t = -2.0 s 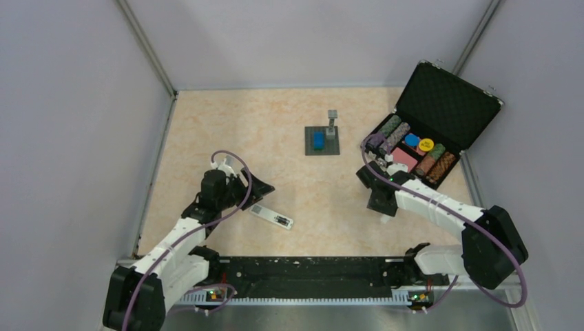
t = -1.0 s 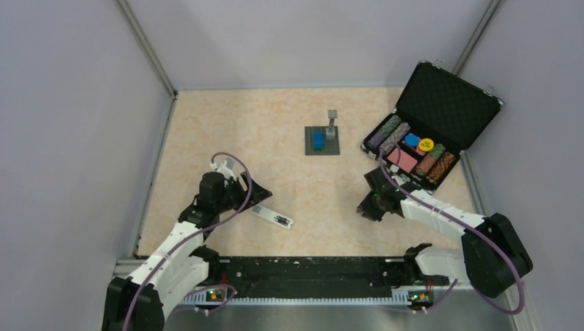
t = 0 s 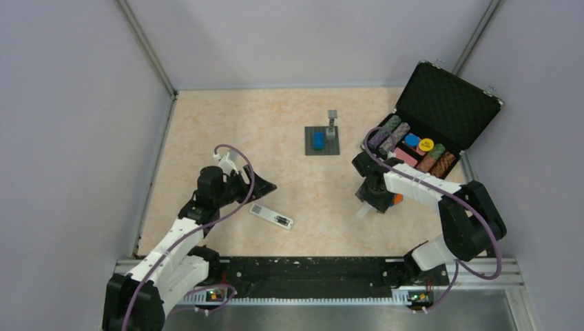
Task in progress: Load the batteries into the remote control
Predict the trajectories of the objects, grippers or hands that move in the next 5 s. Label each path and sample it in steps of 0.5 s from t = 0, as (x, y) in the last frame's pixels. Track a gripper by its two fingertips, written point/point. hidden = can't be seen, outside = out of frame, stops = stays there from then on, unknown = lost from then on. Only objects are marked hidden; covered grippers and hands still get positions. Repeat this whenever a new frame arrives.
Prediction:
robot's left gripper: (264, 191)/(275, 186) (265, 187)/(276, 183) (264, 187)/(275, 183) (263, 190)/(275, 185) (263, 190)/(275, 185) (262, 189)/(274, 185) (262, 190)/(274, 186) (262, 190)/(274, 186) (262, 190)/(274, 186) (264, 190)/(276, 186) (278, 193)/(288, 188)
robot's right gripper: (365, 201)/(379, 210) (367, 201)/(378, 208) (365, 200)/(377, 208) (348, 202)/(362, 211) (342, 212)/(356, 221) (343, 215)/(354, 223) (346, 218)/(355, 224) (346, 218)/(355, 223) (348, 219)/(353, 222) (347, 213)/(352, 215) (343, 206)/(349, 207)

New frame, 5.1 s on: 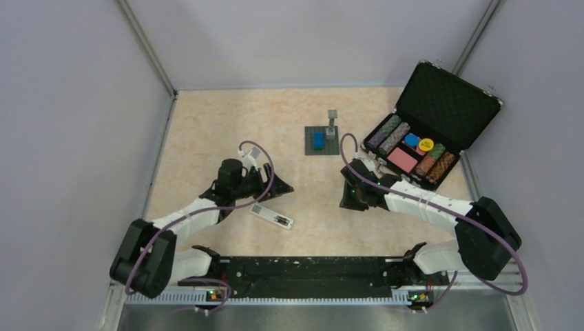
white battery cover: hidden (337, 195) hidden hidden hidden (318, 182) (310, 181) (307, 186) (306, 187) (308, 192) (308, 213)
robot's left gripper: (282, 193)/(293, 189) (321, 182)/(329, 180) (331, 188)/(339, 186) (336, 189)/(336, 189) (334, 172)/(334, 172) (320, 174)/(320, 174) (311, 173)/(311, 173) (308, 178)/(308, 178) (305, 182)/(308, 179) (271, 194)/(287, 179) (240, 204)/(261, 195)
robot's right gripper: (342, 205)/(348, 206) (337, 207)/(342, 207) (333, 205)/(338, 205) (330, 204)/(339, 204) (316, 190)/(330, 178) (318, 202)/(326, 184) (314, 193)/(323, 178) (308, 191)/(313, 182) (305, 186)/(305, 186) (312, 193)/(313, 192) (309, 211)/(310, 211)

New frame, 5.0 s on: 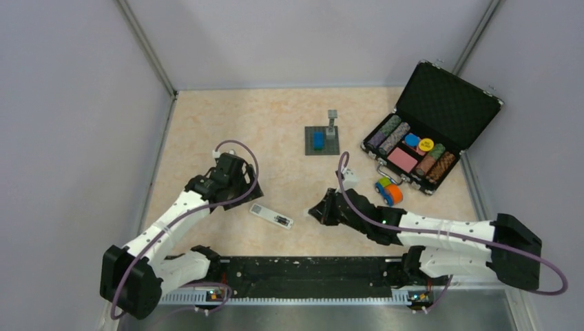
white remote control: (271, 217) (271, 217) (275, 218) (277, 219) (278, 219) (277, 219) (277, 219) (281, 214) stops
white battery cover: (308, 213) (296, 214) (291, 214) (295, 218) (292, 222) (280, 222) (284, 229) (288, 221) (291, 216) (294, 212) (295, 212)
robot's left gripper: (240, 203)/(261, 194) (240, 203)/(259, 193) (254, 210)/(261, 206) (252, 215)/(262, 209) (252, 213)/(268, 205) (255, 214)/(268, 207) stops
robot's right gripper: (310, 210)/(311, 210) (292, 214)/(292, 215) (294, 212)/(295, 212) (303, 215)/(303, 215) (296, 222)/(296, 222) (281, 220)/(281, 220) (286, 227)/(287, 227) (288, 219)/(289, 219) (299, 214)/(300, 214) (298, 208)/(298, 209) (297, 209)/(297, 209)

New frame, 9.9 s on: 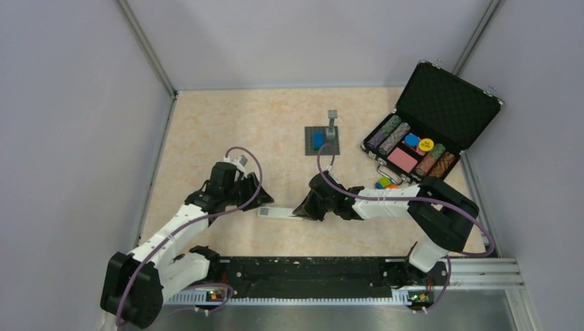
robot's left gripper: (265, 203)/(273, 200) (290, 214)/(290, 214) (287, 211)/(287, 211) (288, 210)/(288, 210) (287, 211)/(287, 211) (287, 211)/(287, 211) (287, 211)/(287, 211) (286, 212)/(286, 212) (285, 200)/(285, 200) (256, 204)/(267, 200) (250, 213)/(263, 208)
robot's right gripper: (294, 214)/(296, 215) (294, 214)/(296, 215) (294, 214)/(296, 215) (293, 213)/(296, 215) (291, 212)/(297, 215) (295, 213)/(301, 217) (301, 215)/(307, 218) (305, 217)/(311, 218) (304, 212)/(313, 215) (294, 209)/(308, 211) (294, 215)/(308, 216)

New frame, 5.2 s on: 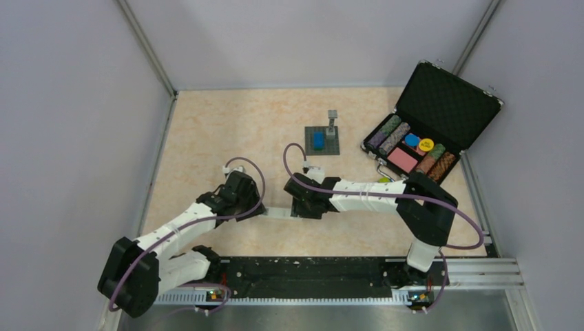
robot's left gripper: (252, 214)/(264, 210) (256, 213)/(267, 210) (259, 213)/(266, 211) (260, 214)/(266, 211) (261, 212)/(267, 210) (261, 210)/(268, 208) (261, 210)/(267, 207) (258, 205)/(267, 202) (251, 195)/(265, 191) (236, 196)/(250, 188) (228, 205)/(242, 194)
robot's right gripper: (295, 214)/(306, 215) (295, 214)/(303, 215) (294, 214)/(302, 215) (294, 215)/(301, 216) (294, 216)/(301, 217) (293, 217)/(301, 218) (291, 218)/(301, 219) (283, 216)/(302, 219) (285, 211)/(305, 208) (291, 218)/(305, 202) (292, 217)/(299, 208)

